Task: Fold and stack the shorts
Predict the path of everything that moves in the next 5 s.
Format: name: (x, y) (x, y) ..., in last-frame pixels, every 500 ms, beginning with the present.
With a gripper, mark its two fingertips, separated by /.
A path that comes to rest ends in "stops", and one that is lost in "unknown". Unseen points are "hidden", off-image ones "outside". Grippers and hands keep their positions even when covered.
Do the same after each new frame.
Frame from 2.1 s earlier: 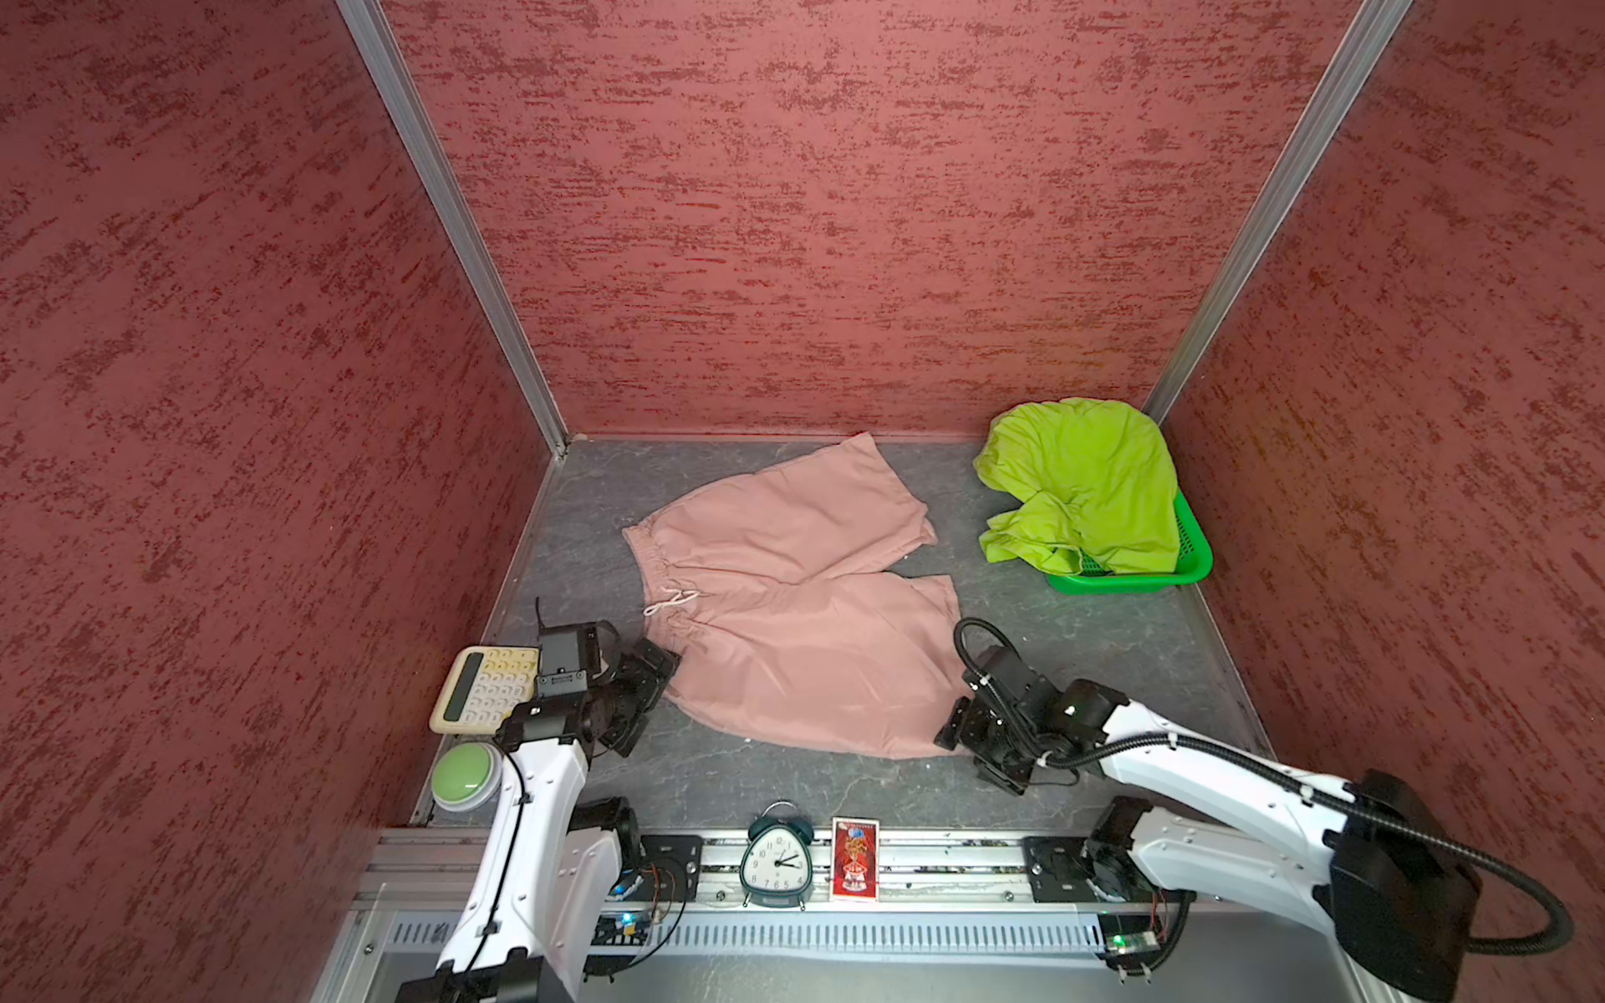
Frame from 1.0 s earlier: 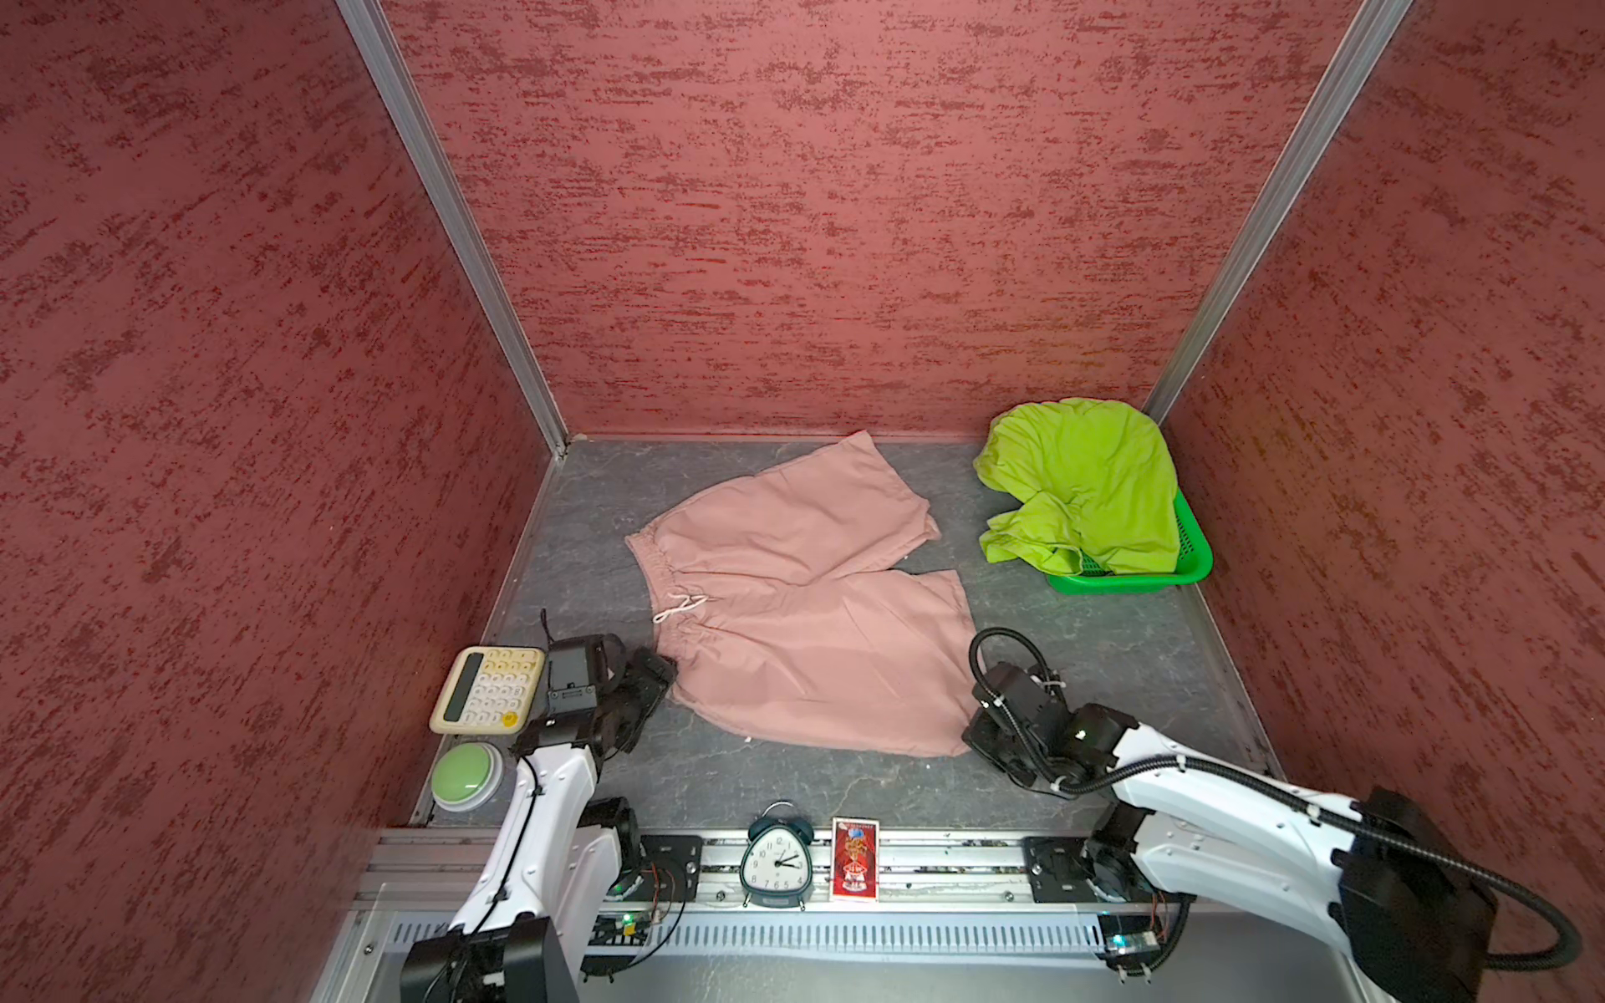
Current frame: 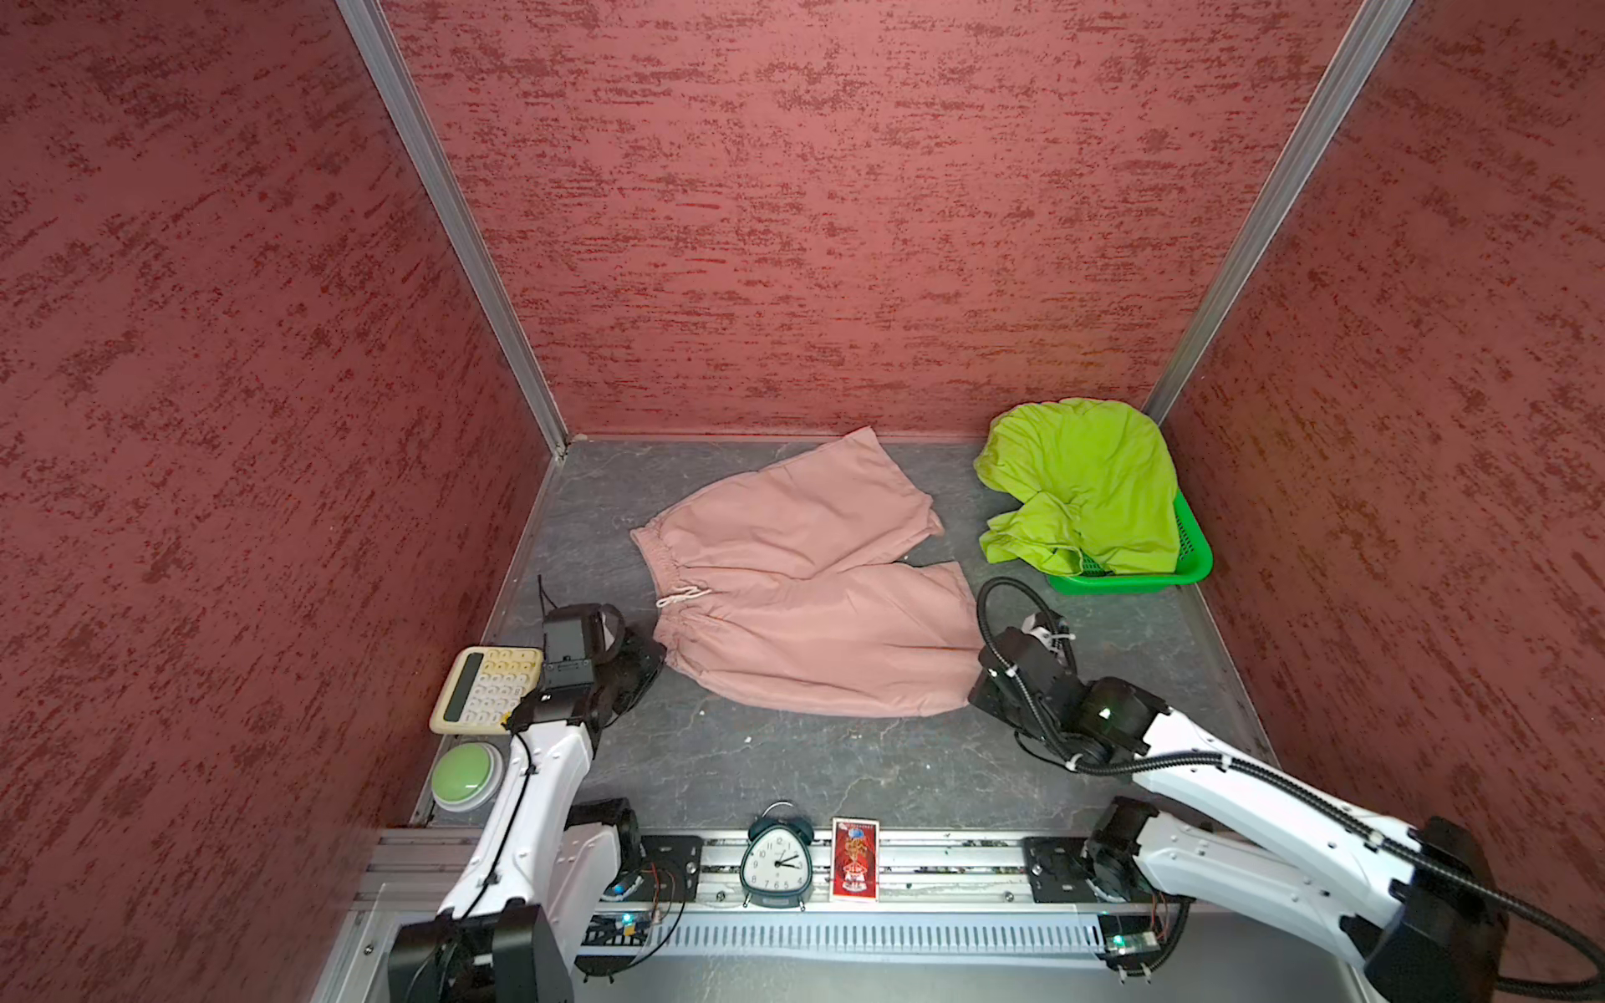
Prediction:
pink shorts: (810, 584) (813, 588) (816, 593) (812, 587) (804, 580) (791, 577) (795, 567) (820, 565) (795, 577) (776, 577) (772, 579)
robot's left gripper: (663, 651)/(664, 650) (659, 633)/(660, 632) (662, 658)/(663, 657) (663, 667)/(664, 666) (663, 671)/(664, 669) (645, 657)/(646, 655) (635, 646)/(636, 644) (658, 663)/(659, 661) (650, 660)/(651, 659) (624, 637)/(625, 636) (596, 644)/(609, 617)
robot's right gripper: (985, 682)/(986, 683) (1031, 634)/(1032, 635) (1025, 574)/(1026, 574) (966, 493)/(967, 493) (956, 445)/(957, 445) (906, 429)/(907, 428) (965, 452)/(966, 452) (1005, 458)/(1006, 458) (915, 414)/(916, 414) (886, 429)/(886, 429) (856, 445)/(878, 437)

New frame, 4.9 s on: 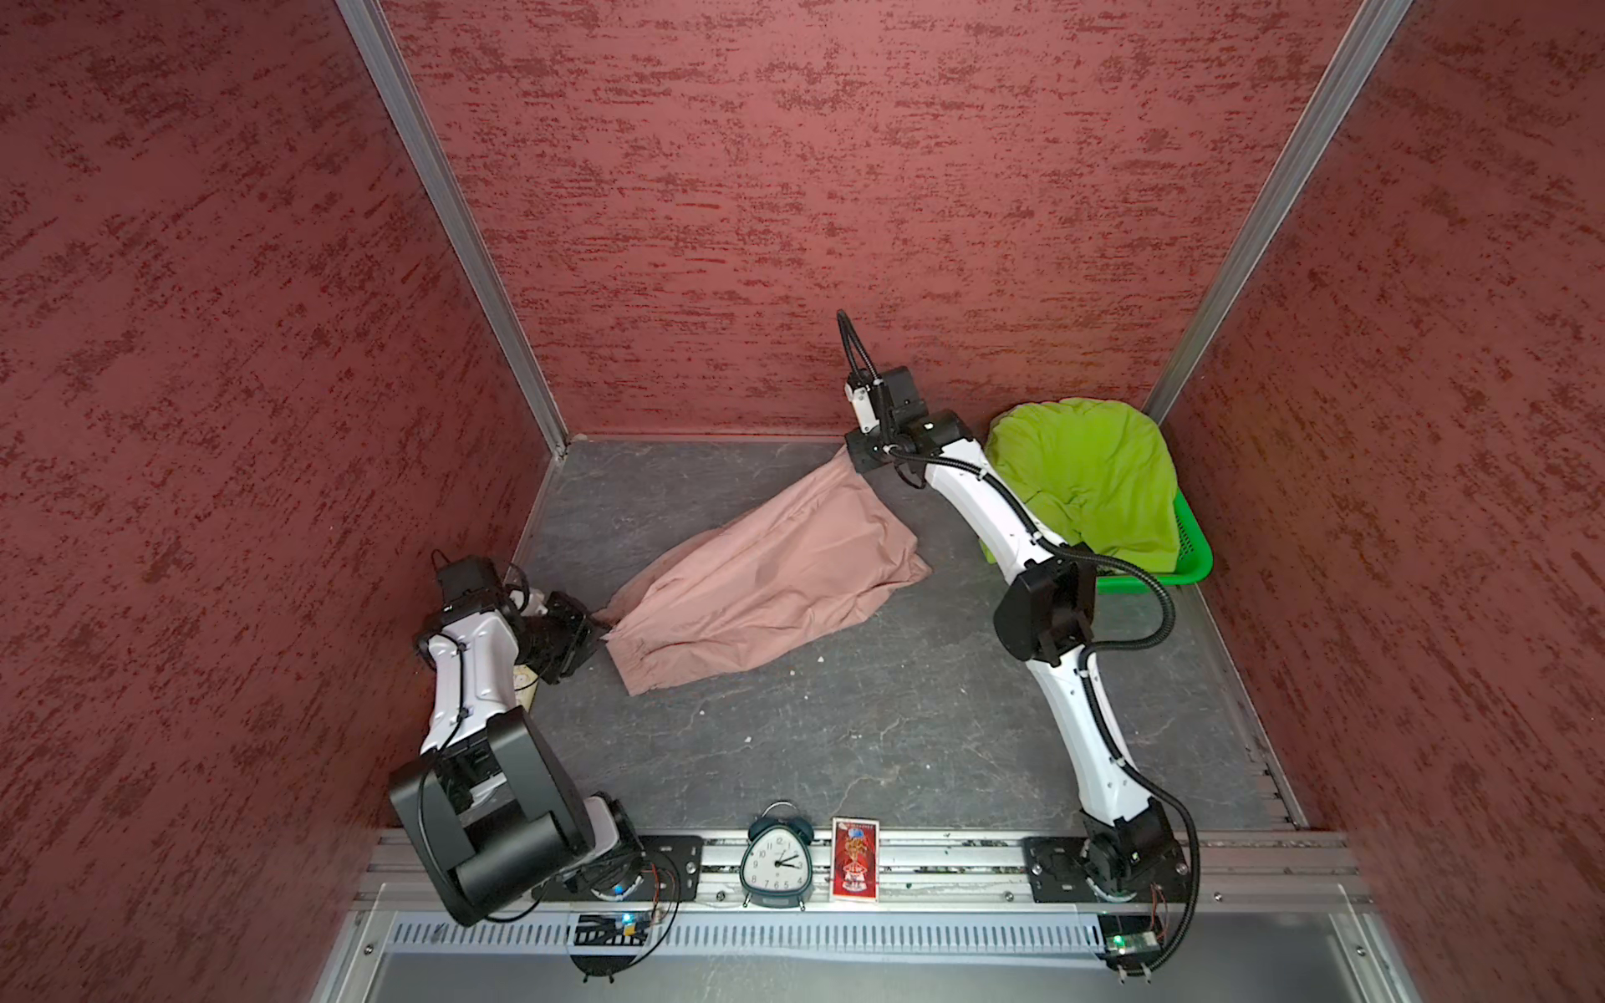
robot's left gripper: (606, 636)/(610, 627) (543, 617)/(579, 564) (659, 643)/(694, 599) (672, 663)/(707, 620) stops
robot's right gripper: (863, 442)/(872, 439) (857, 462)/(899, 451) (892, 538)/(934, 539) (884, 524)/(914, 527) (890, 536)/(914, 538) (900, 542)/(900, 542) (919, 518)/(937, 518) (891, 551)/(922, 553) (885, 555)/(907, 557) (899, 554)/(899, 554) (899, 552)/(925, 551)

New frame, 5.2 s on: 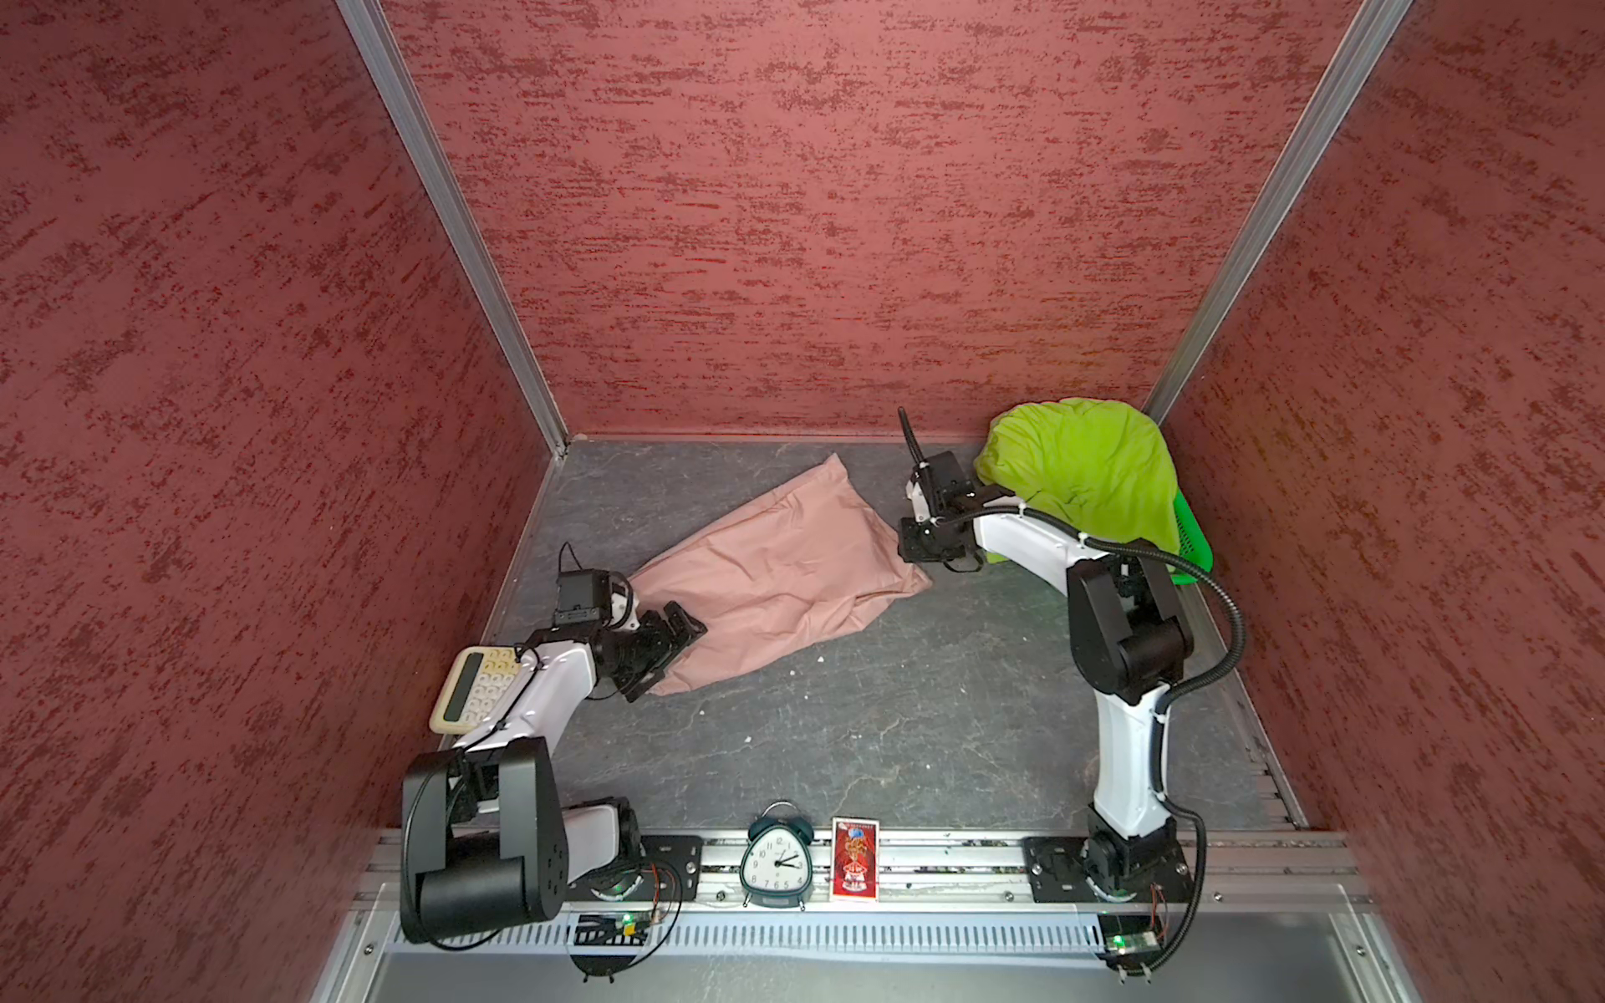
pink shorts: (770, 579) (780, 583) (789, 587) (796, 592) (798, 597) (802, 598) (809, 601) (815, 603) (831, 602) (845, 600) (845, 599)
robot's left gripper: (665, 671)/(705, 630) (665, 671)/(705, 630) (662, 673)/(701, 631) (669, 672)/(707, 631) (669, 621)/(709, 588) (671, 621)/(712, 588) (682, 581)/(725, 559) (689, 581)/(731, 560) (725, 585)/(767, 568) (616, 504)/(671, 481) (564, 561)/(619, 526)
robot's right gripper: (900, 550)/(918, 550) (905, 552)/(910, 552) (917, 534)/(917, 534) (958, 564)/(985, 565) (872, 547)/(894, 545) (887, 624)/(901, 626) (900, 578)/(926, 582) (886, 513)/(906, 519) (936, 519)/(956, 530) (856, 523)/(891, 511) (720, 655)/(747, 603)

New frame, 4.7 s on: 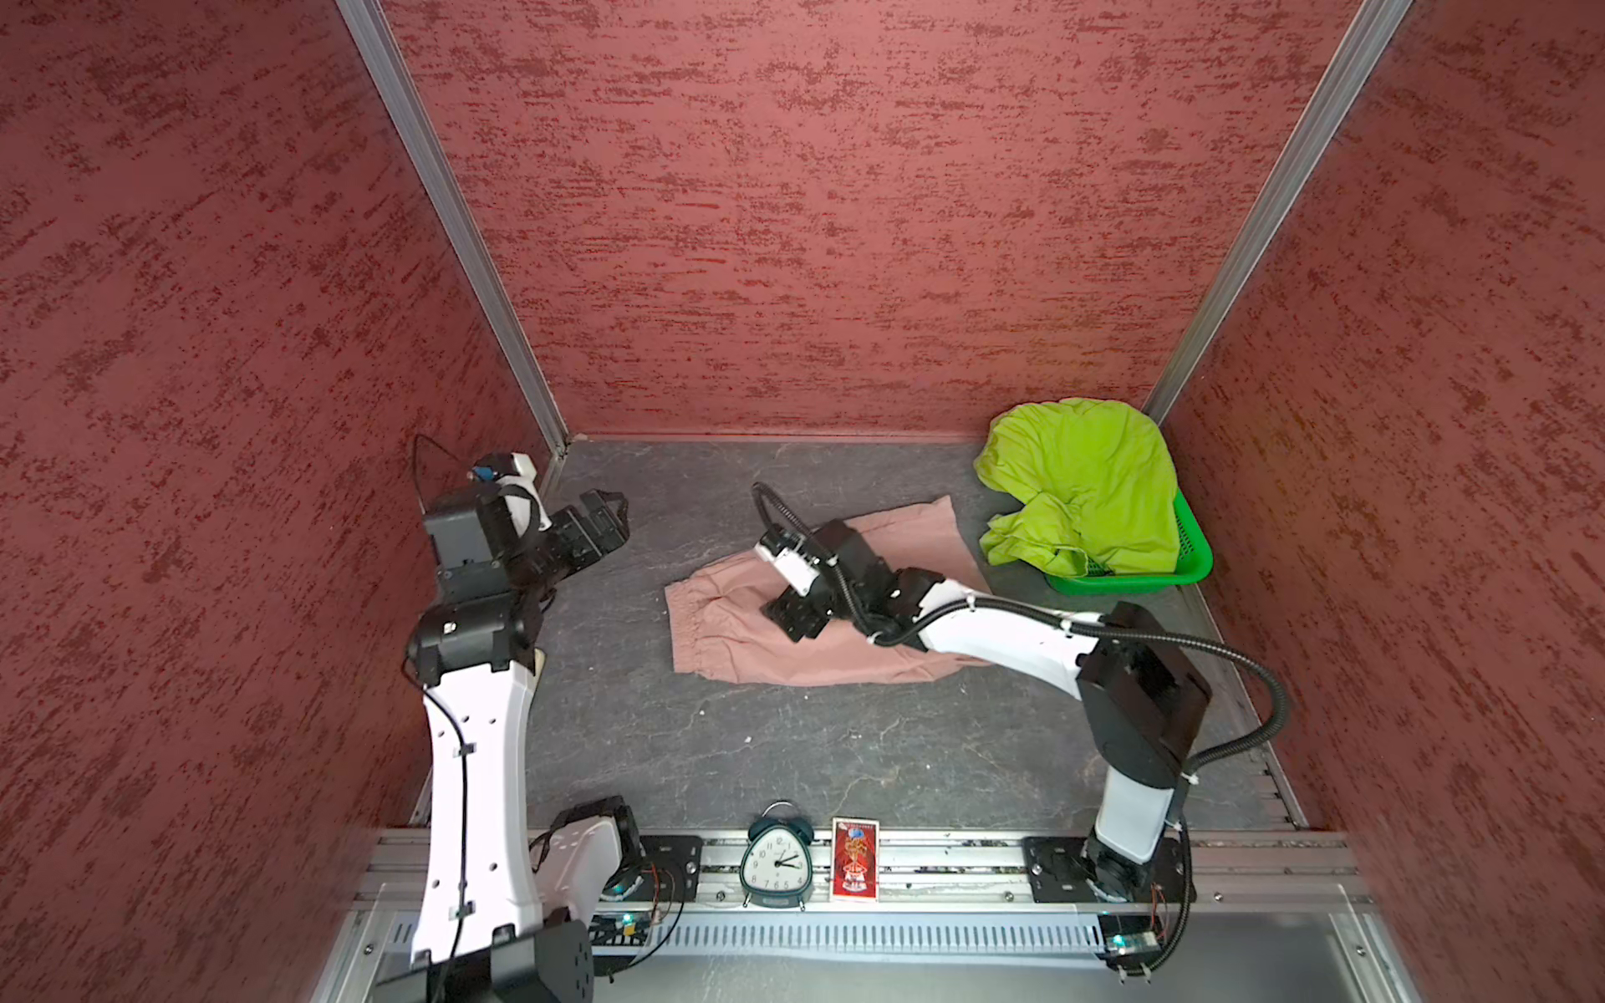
robot's left gripper: (566, 530)/(623, 499) (567, 572)/(622, 537) (542, 586)/(598, 545) (534, 593)/(588, 547) (569, 632)/(609, 582) (656, 672)/(687, 622) (681, 649)/(707, 601) (687, 630)/(709, 584) (690, 628)/(712, 583) (703, 626)/(728, 584) (708, 605)/(714, 599)
robot's right gripper: (768, 605)/(799, 569) (701, 671)/(725, 615) (697, 671)/(717, 616) (704, 634)/(705, 631) (721, 618)/(724, 616) (723, 620)/(725, 618) (724, 618)/(727, 616) (722, 617)/(725, 614) (721, 619)/(723, 616) (712, 622)/(714, 619) (711, 653)/(739, 616)

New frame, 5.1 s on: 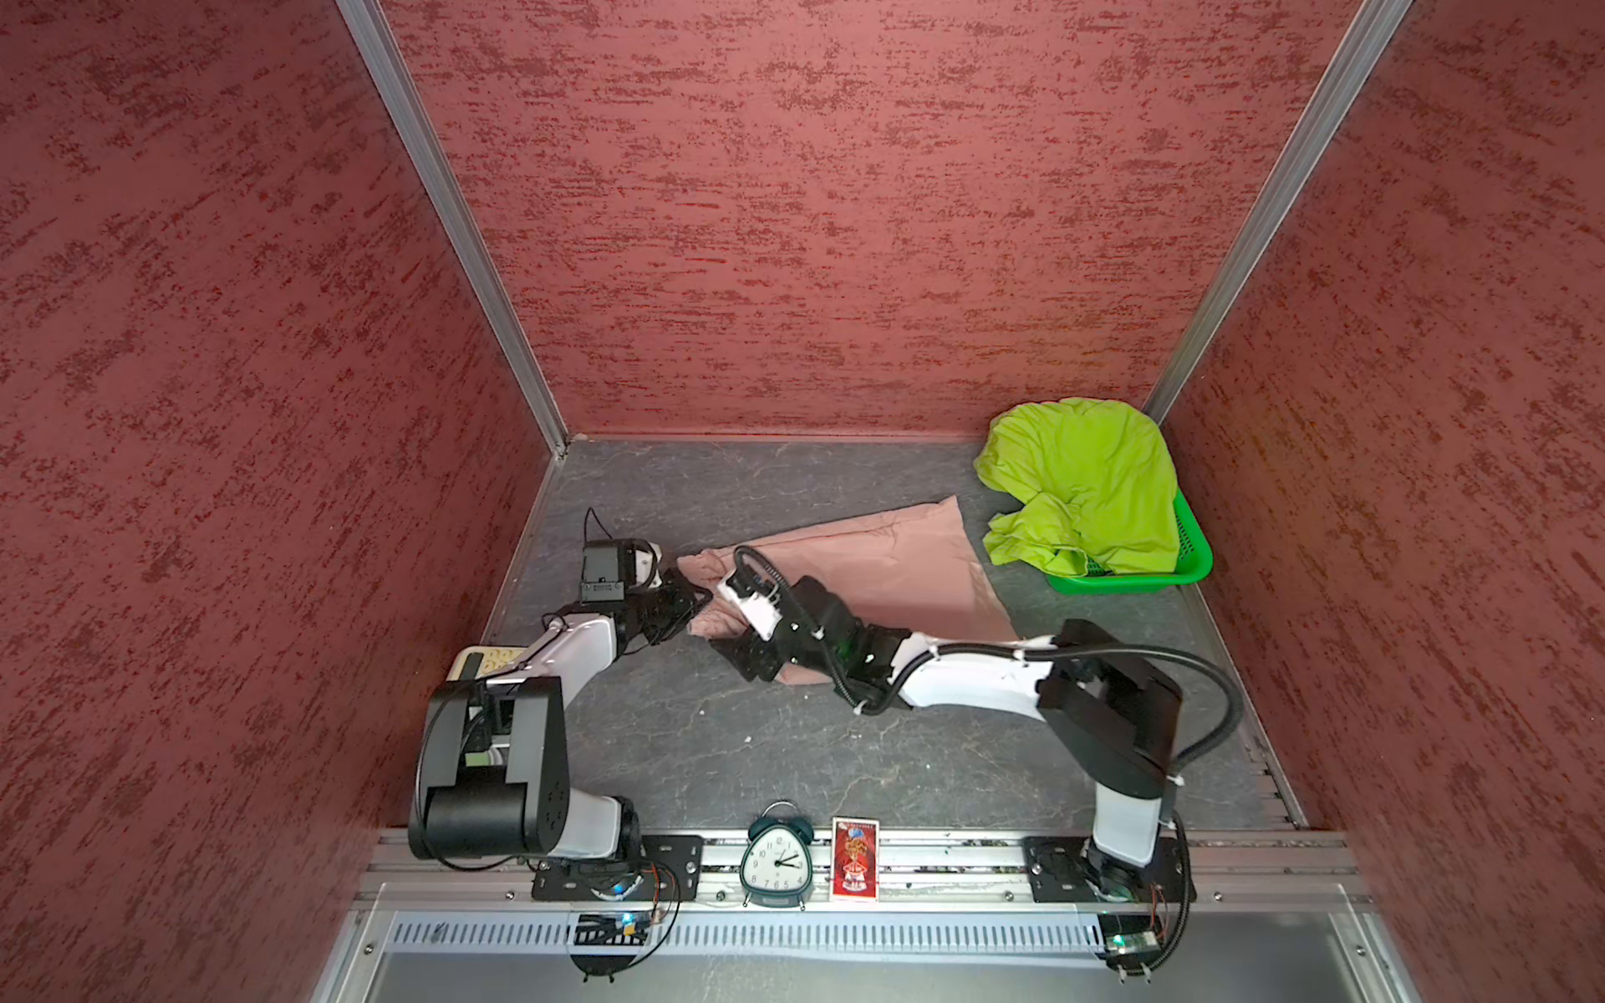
pink shorts: (855, 594) (818, 596) (794, 611) (784, 610) (774, 607) (758, 599) (743, 603) (754, 612) (762, 619) stops
robot's left gripper: (707, 601)/(711, 596) (690, 577)/(695, 573) (666, 559)/(672, 555) (658, 547)/(665, 544) (667, 535)/(673, 532) (639, 531)/(646, 529) (637, 524)/(644, 522) (735, 541)/(741, 540) (786, 565)/(793, 564) (780, 571)/(835, 561) (673, 534)/(729, 513)
robot's right gripper: (715, 638)/(745, 602) (810, 611)/(813, 610) (759, 679)/(761, 677) (762, 590)/(764, 588) (724, 576)/(726, 575) (822, 561)/(851, 553) (835, 617)/(864, 610) (829, 622)/(849, 618) (820, 619)/(837, 616) (839, 610)/(873, 606) (793, 583)/(800, 580)

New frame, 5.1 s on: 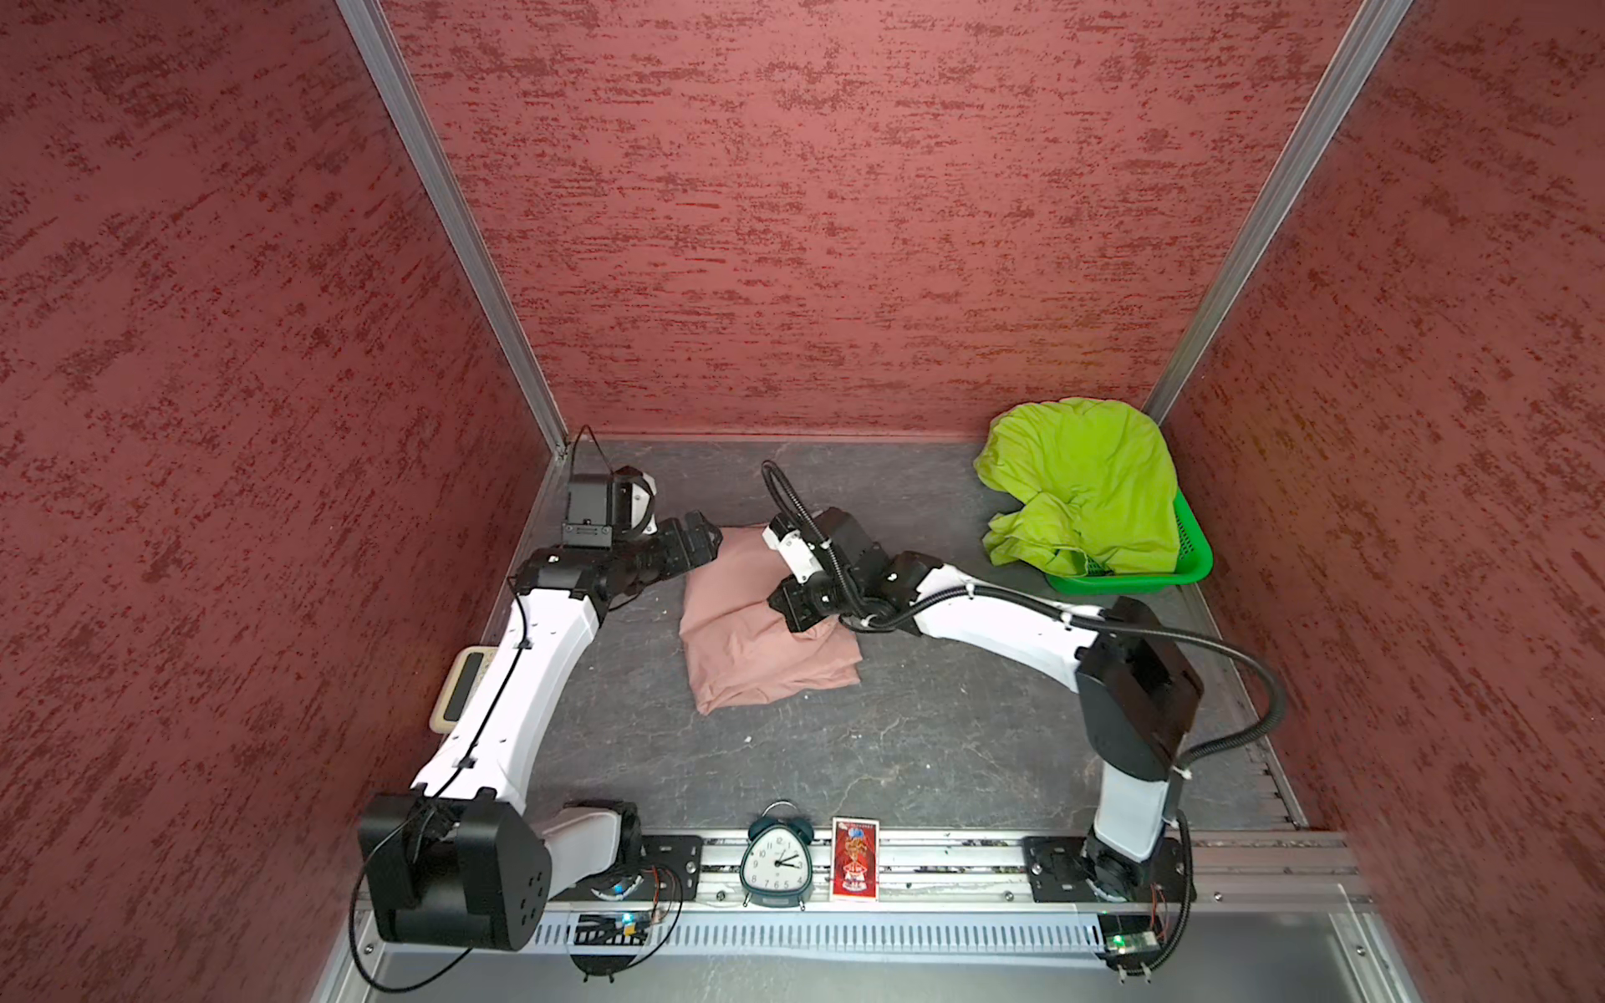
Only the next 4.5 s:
pink shorts: (767, 619) (780, 617) (781, 618) (782, 620) (779, 621) (777, 622) (729, 585) (675, 542) (670, 532) (670, 524)
robot's left gripper: (666, 559)/(720, 535) (720, 623)/(764, 599) (716, 600)/(764, 580) (703, 583)/(752, 565) (736, 605)/(791, 598) (779, 636)/(838, 649) (751, 636)/(808, 648) (680, 550)/(733, 554) (662, 572)/(720, 565) (691, 623)/(742, 599)
robot's right gripper: (773, 599)/(775, 598) (834, 655)/(835, 655) (803, 586)/(824, 582) (807, 617)/(841, 601) (825, 583)/(860, 578) (931, 559)/(972, 559) (938, 565)/(979, 566) (935, 564)/(975, 566) (909, 582)/(949, 581) (898, 579)/(936, 577)

